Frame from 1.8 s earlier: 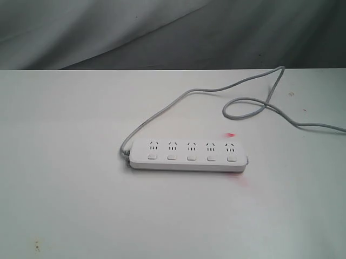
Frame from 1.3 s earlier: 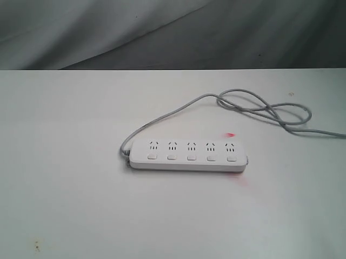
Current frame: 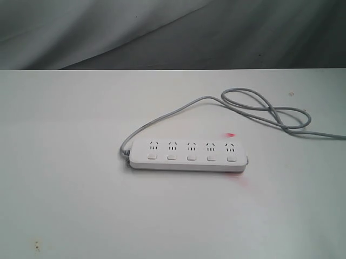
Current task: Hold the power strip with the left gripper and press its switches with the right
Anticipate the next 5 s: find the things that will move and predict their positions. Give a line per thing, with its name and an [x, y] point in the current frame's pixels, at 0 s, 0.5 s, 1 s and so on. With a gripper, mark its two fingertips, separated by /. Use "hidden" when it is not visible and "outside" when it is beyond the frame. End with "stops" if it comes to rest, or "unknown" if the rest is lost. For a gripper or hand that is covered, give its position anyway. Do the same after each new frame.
robot's left gripper: outside outside [24, 65]/[24, 66] [48, 89]/[48, 89] [89, 127]/[89, 127] [123, 107]/[114, 141] [133, 129]/[126, 160] [151, 127]/[146, 159] [150, 131]/[148, 155] [150, 137]/[142, 168] [151, 130]/[142, 170]

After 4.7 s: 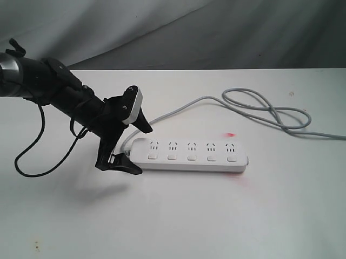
robot's left gripper: [151, 133]/[141, 173] [149, 136]/[142, 175] [148, 137]/[144, 166] stops
robot's right gripper: outside outside outside outside outside outside outside outside [249, 48]/[249, 48] [185, 111]/[196, 97] [162, 126]/[169, 105]

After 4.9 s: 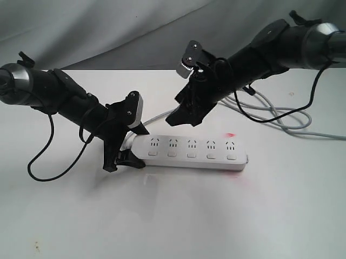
robot's right gripper: [168, 122]/[177, 103] [157, 145]/[163, 124] [153, 144]/[160, 123] [151, 148]/[158, 128] [147, 148]/[155, 127] [149, 152]/[157, 132] [150, 152]/[159, 132] [162, 129]/[169, 108] [170, 148]/[176, 126] [170, 149]/[176, 128] [168, 154]/[175, 133]

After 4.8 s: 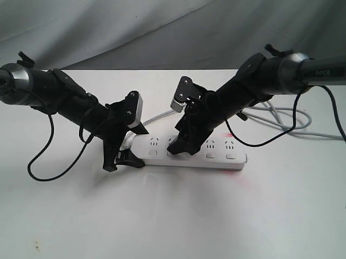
robot's right gripper: [170, 153]/[177, 133] [165, 155]/[173, 134] [184, 147]/[190, 127] [188, 153]/[193, 134] [189, 157]/[194, 136] [204, 132]/[210, 112] [210, 148]/[216, 126] [206, 150]/[212, 130] [205, 154]/[211, 134] [206, 156]/[213, 136] [207, 154]/[214, 134]

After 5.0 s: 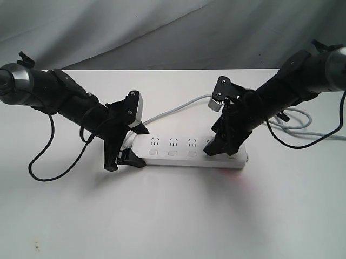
robot's right gripper: [207, 154]/[214, 134] [211, 154]/[218, 133] [205, 157]/[212, 136] [221, 137]/[228, 118] [223, 148]/[230, 127] [226, 152]/[233, 131] [227, 153]/[235, 132] [223, 155]/[232, 137] [241, 64]/[265, 47] outside outside

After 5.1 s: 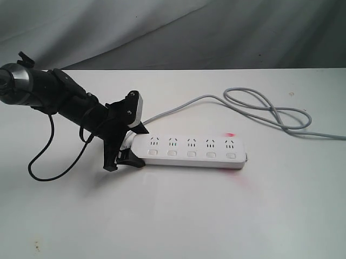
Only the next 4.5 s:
robot's left gripper: [147, 136]/[144, 165] [147, 136]/[144, 165] [147, 136]/[144, 165] [147, 136]/[144, 165] [147, 136]/[144, 165] [147, 136]/[144, 165] [147, 136]/[144, 165] [147, 136]/[144, 165] [146, 133]/[142, 171] [132, 48]/[135, 70]

